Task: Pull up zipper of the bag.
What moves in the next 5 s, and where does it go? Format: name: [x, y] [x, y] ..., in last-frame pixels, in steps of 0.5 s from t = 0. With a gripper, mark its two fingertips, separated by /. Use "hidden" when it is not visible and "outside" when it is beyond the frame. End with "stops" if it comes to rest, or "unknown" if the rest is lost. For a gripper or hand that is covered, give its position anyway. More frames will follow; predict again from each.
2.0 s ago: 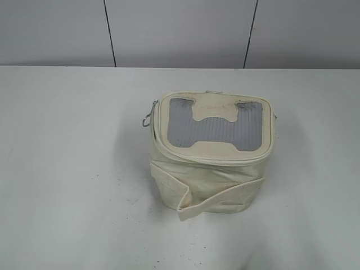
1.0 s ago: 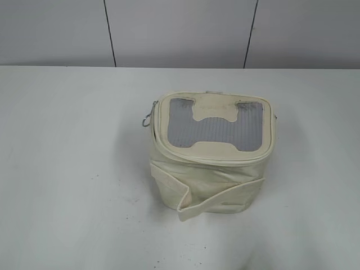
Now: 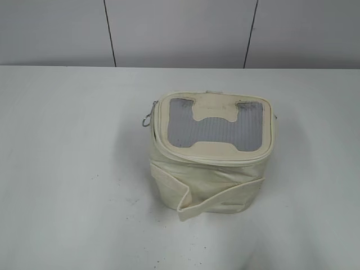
metal ring zipper pull: [149, 115] [149, 115] [149, 115] [149, 115] [149, 115] [149, 115] [149, 115] [147, 113] [145, 111] [145, 110] [145, 107]
robot's left gripper: outside outside [25, 90]/[35, 89] [88, 84]/[95, 82] [119, 101]/[129, 102] [121, 118]/[130, 122] [116, 115]/[130, 125] [116, 115]/[130, 125] [112, 111]/[126, 123] [134, 106]/[147, 122] [143, 107]/[147, 114]
robot's right gripper: outside [285, 68]/outside [333, 95]/outside [233, 61]/[247, 51] [186, 89]/[195, 81] [183, 100]/[191, 94] [189, 99]/[193, 95] [186, 105]/[191, 100] [188, 104]/[189, 104] stops

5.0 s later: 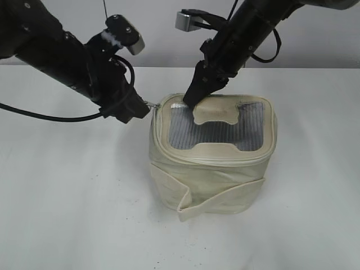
cream fabric bag: [211, 153] [211, 150] [211, 150] [212, 150] [217, 149] stops
metal ring zipper pull: [145, 107] [147, 116] [149, 138] [182, 167] [224, 178] [231, 179] [224, 178] [216, 177] stops
robot's left gripper: [143, 107]/[147, 114] [141, 127]/[141, 127] [141, 149]/[141, 149] [168, 192]/[168, 192] [228, 197]/[228, 197] [236, 199]/[236, 199] [221, 157]/[240, 177] [169, 88]/[189, 100] [206, 69]/[224, 77] [228, 91]/[243, 99] [238, 103]/[240, 104]
robot's right gripper: [189, 104]/[189, 104] [190, 97]/[190, 96] [190, 96]/[190, 96] [190, 96]/[191, 96] [190, 96]/[191, 96] [190, 96]/[191, 96] [186, 93]/[196, 91] [216, 69]/[231, 66] [277, 69]/[296, 67] [315, 133]/[337, 132] [306, 169]/[328, 168]

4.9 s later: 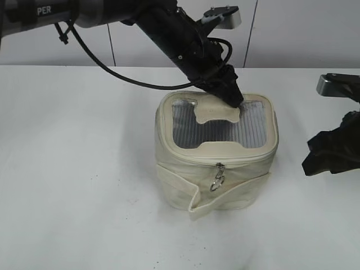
metal ring zipper pull: hidden hidden hidden hidden hidden [280, 151] [252, 165] [233, 175] [231, 178] [229, 180] [228, 182]
robot's left gripper: [236, 102]/[242, 104] [238, 104]/[239, 105] [237, 105]/[238, 106] [236, 105]/[238, 106] [237, 105]/[238, 106] [237, 105]/[238, 106] [237, 105]/[239, 106] [237, 105]/[238, 106] [236, 106]/[238, 107] [208, 76]/[218, 83] [127, 13]/[143, 22]
robot's right gripper: [309, 171]/[331, 170] [288, 149]/[306, 145] [264, 146]/[278, 139] [262, 137]/[262, 137] [281, 147]/[281, 147] [295, 163]/[295, 163] [281, 187]/[281, 187] [224, 186]/[224, 186] [250, 185]/[278, 175] [287, 170]/[326, 159] outside

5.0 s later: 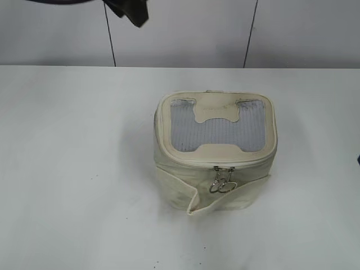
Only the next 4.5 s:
robot's left gripper: [127, 13]/[143, 22] [4, 59]/[24, 68] outside outside stops

